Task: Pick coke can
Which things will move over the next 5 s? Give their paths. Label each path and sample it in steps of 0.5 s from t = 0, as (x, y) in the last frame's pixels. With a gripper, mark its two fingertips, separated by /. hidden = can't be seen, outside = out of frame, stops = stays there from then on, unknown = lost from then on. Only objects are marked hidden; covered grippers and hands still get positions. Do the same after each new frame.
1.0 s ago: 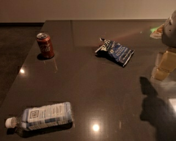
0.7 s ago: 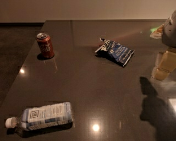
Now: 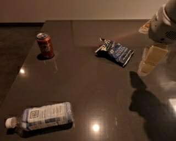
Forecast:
red Coca-Cola can: (46, 46) (46, 46) (46, 46) (46, 46) (46, 46) (46, 46) (46, 46) (45, 46) (44, 46) (48, 39) (51, 32)
robot gripper with yellow fingers: (141, 74)/(139, 31) (124, 67)/(124, 27) (107, 61)/(109, 24) (86, 57)/(94, 24) (67, 52)/(78, 23) (53, 52)/(65, 25) (40, 51)/(52, 27) (36, 49)/(47, 31) (37, 45)/(45, 36) (41, 39)/(48, 29) (46, 32)/(52, 22)

